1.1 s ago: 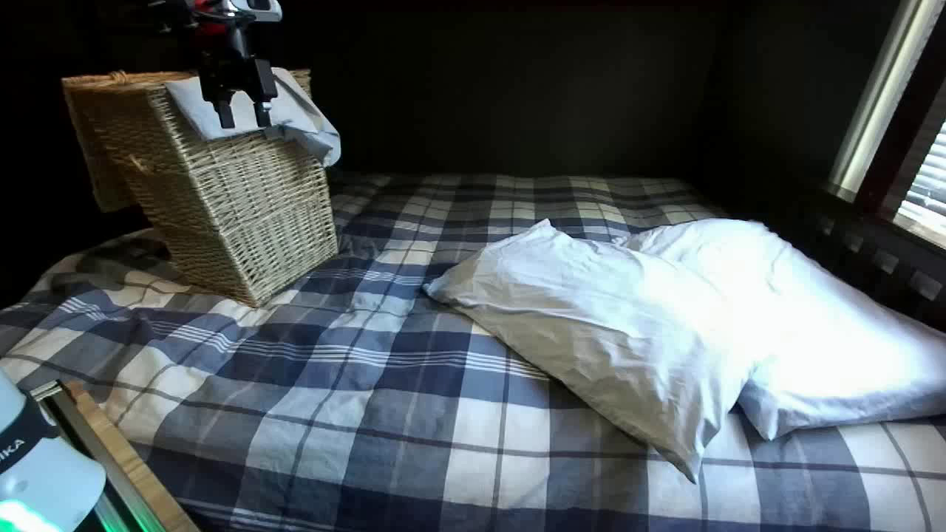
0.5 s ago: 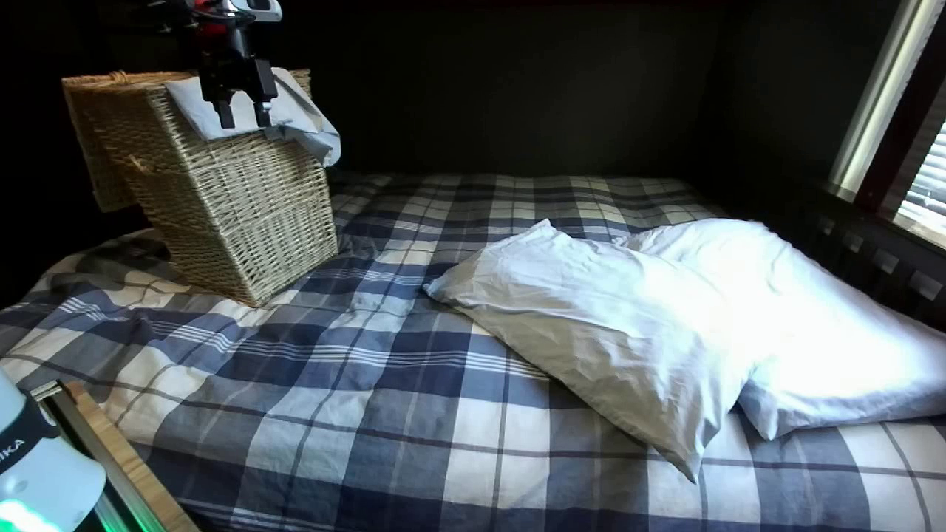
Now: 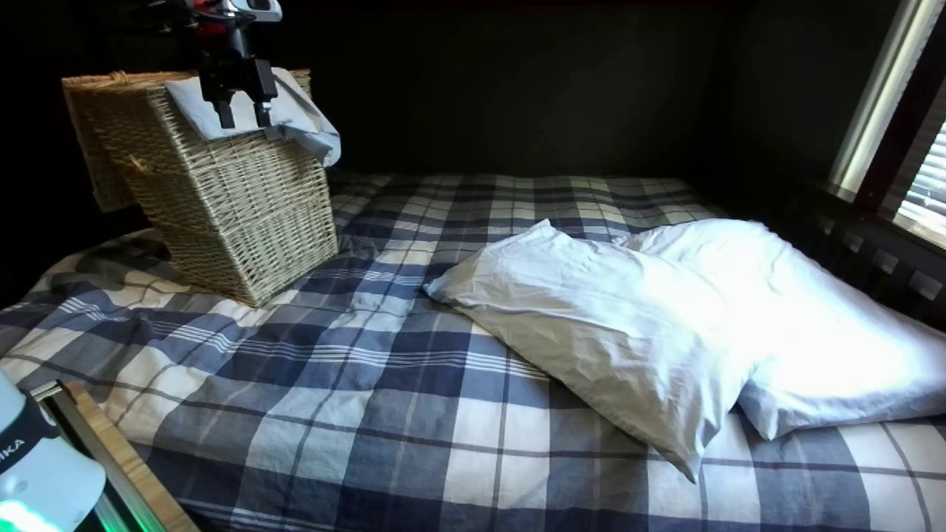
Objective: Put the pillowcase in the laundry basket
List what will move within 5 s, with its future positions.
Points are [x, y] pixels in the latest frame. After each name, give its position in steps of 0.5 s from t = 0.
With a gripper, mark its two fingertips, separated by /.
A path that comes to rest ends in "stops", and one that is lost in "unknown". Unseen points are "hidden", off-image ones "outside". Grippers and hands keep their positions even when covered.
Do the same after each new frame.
light grey pillowcase: [262, 112] [262, 112] [262, 112] [262, 112] [262, 112] [262, 112] [262, 112] [257, 112] [248, 115] [251, 104] [214, 76]
gripper: [265, 127]/[232, 129] [266, 127]/[232, 129] [280, 129]/[237, 128] [308, 127]/[262, 124] [310, 125]/[264, 122] [306, 125]/[261, 121] [315, 127]/[278, 128] [304, 125]/[272, 129] [278, 127]/[265, 128] [278, 105]/[277, 104] [231, 38]/[229, 38]

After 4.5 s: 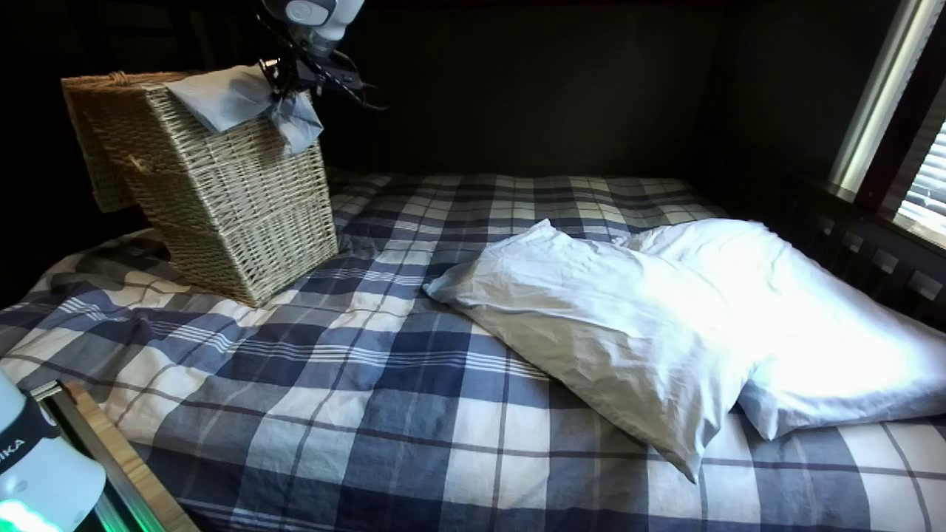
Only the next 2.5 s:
light grey pillowcase: [251, 103] [211, 74] [171, 44] hidden hidden hidden
gripper: [277, 101]/[276, 101] [227, 34]/[225, 34] [176, 13]/[174, 13] [193, 39]/[186, 38] [207, 47]/[171, 39] [226, 22]/[170, 8]

